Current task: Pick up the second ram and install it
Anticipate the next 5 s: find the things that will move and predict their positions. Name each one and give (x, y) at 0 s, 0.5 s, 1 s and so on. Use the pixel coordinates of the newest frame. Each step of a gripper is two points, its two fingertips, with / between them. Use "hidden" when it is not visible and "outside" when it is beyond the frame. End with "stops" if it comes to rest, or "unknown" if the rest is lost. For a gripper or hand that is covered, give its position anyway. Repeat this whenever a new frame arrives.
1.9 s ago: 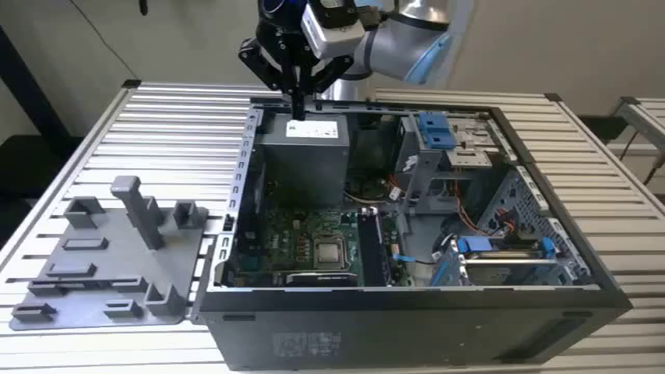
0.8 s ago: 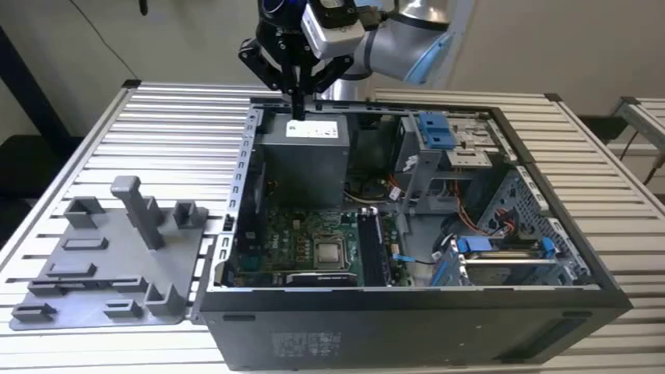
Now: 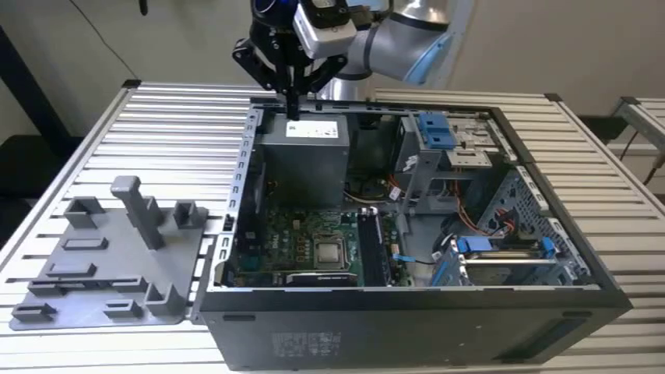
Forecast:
gripper: (293, 115)/(292, 115) (277, 115)/(277, 115) (263, 114)/(263, 114) (256, 114)/(255, 114) (248, 114)/(248, 114) (239, 115)/(239, 114) (230, 115)/(230, 115) (217, 115)/(216, 115) (204, 115)/(204, 115) (193, 115)/(192, 115) (182, 116)/(181, 116)

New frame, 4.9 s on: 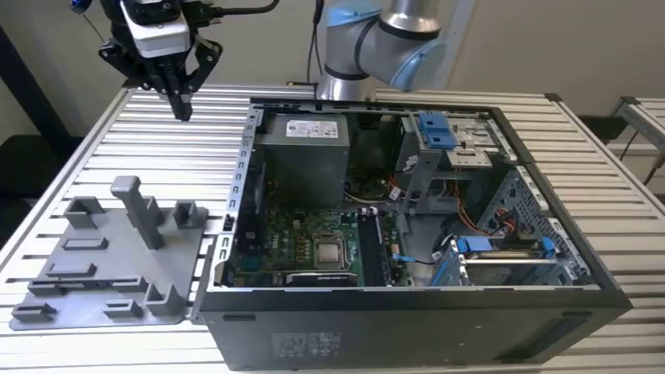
gripper: (184, 116)/(183, 116) (172, 116)/(172, 116) (160, 116)/(160, 116) (149, 116)/(149, 116) (138, 117)/(137, 117) (126, 117)/(126, 117) (115, 117)/(115, 117) (110, 117)/(109, 117) stops

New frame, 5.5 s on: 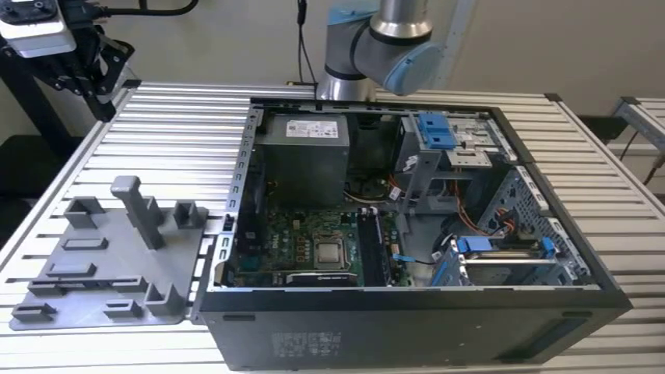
gripper: (107, 117)/(106, 117) (104, 117)/(104, 117) (92, 117)/(92, 117) (82, 119)/(81, 119) (74, 120)/(74, 120) (72, 121)/(71, 121) (71, 122)/(70, 122) (65, 125)/(64, 125) (60, 133)/(59, 133) (54, 144)/(53, 144) (50, 153)/(49, 153)

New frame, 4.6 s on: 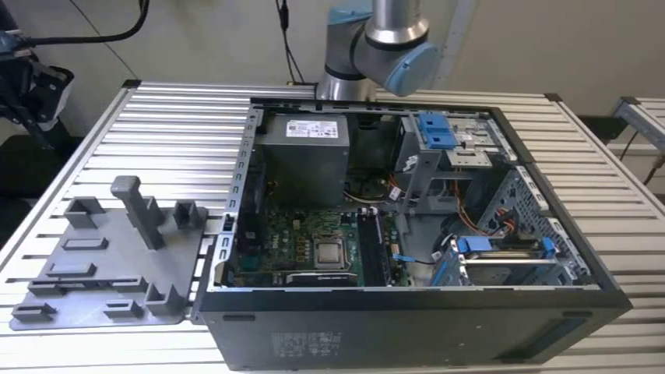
gripper: (53, 146)/(53, 146) (49, 155)/(49, 155) (45, 163)/(45, 163) (39, 174)/(38, 174) (36, 182)/(35, 182) (33, 189)/(33, 189) (25, 201)/(24, 201) stops

